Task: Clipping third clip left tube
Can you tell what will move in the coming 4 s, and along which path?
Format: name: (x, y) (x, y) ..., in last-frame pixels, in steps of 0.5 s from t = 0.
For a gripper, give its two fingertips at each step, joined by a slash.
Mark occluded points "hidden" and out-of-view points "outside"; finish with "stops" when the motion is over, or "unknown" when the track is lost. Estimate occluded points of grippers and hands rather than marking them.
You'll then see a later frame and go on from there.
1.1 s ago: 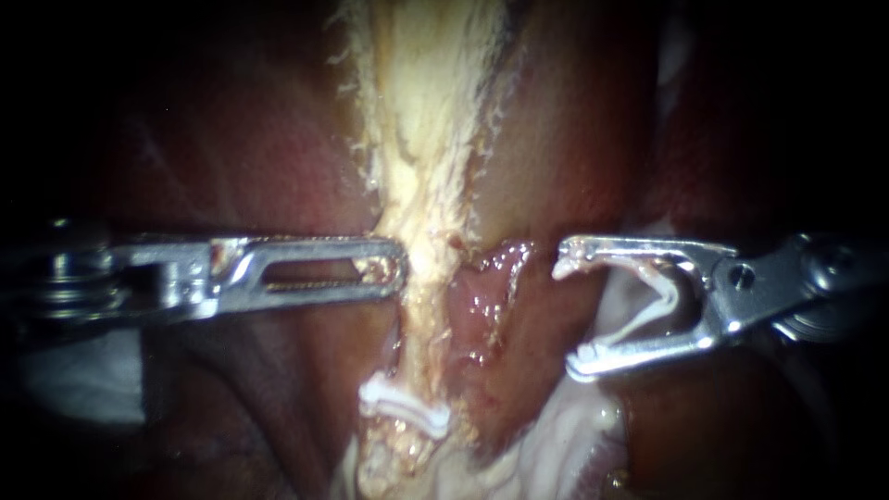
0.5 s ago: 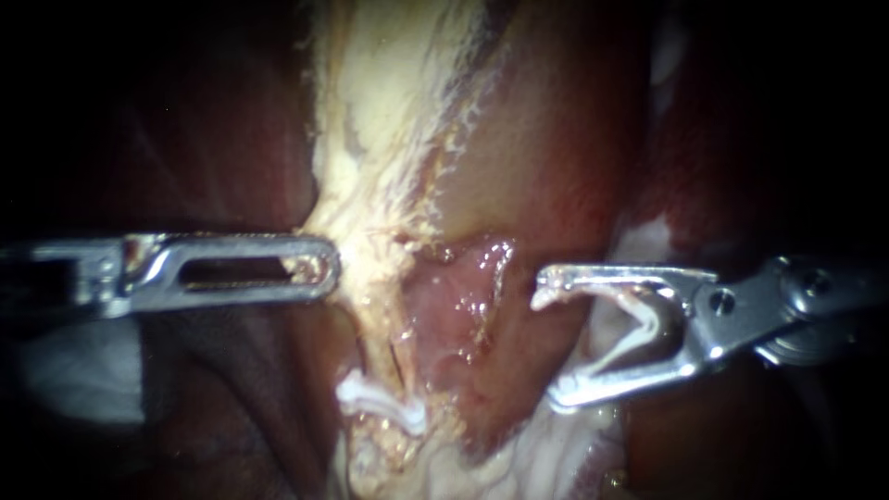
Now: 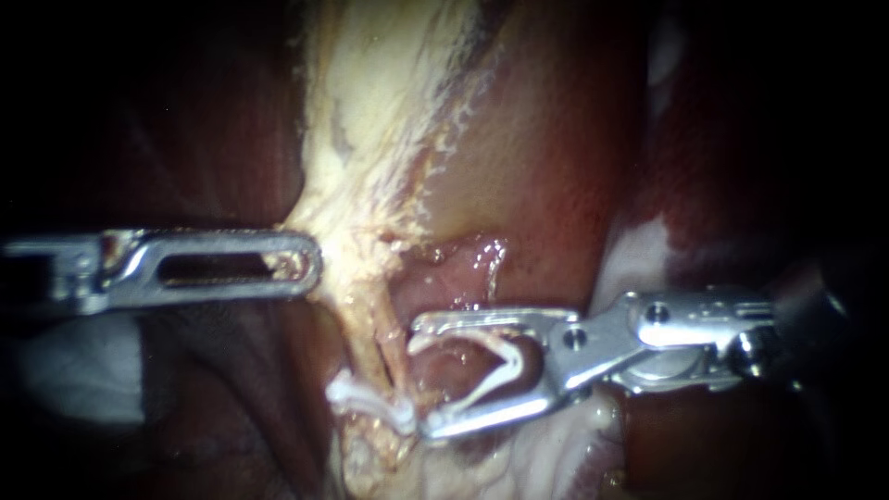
open white surgical clip: (475, 372) (422, 372) (401, 369) (381, 382) (381, 381) (381, 380) (373, 407) (346, 418) (326, 410)
closed white surgical clip: (371, 400) (361, 399) (350, 401) (339, 408) (342, 408) (346, 407) (348, 419) (341, 423) (335, 414)
left gripper: (322, 267)/(318, 254) (317, 268)/(313, 256) (313, 281)/(308, 268) stops
right gripper: (413, 325)/(422, 431) (367, 328)/(375, 429) (353, 325)/(358, 424) (338, 336)/(335, 437) (340, 334)/(334, 436) (342, 331)/(332, 434) (319, 371)/(331, 469) (284, 385)/(305, 485) (263, 372)/(282, 476)

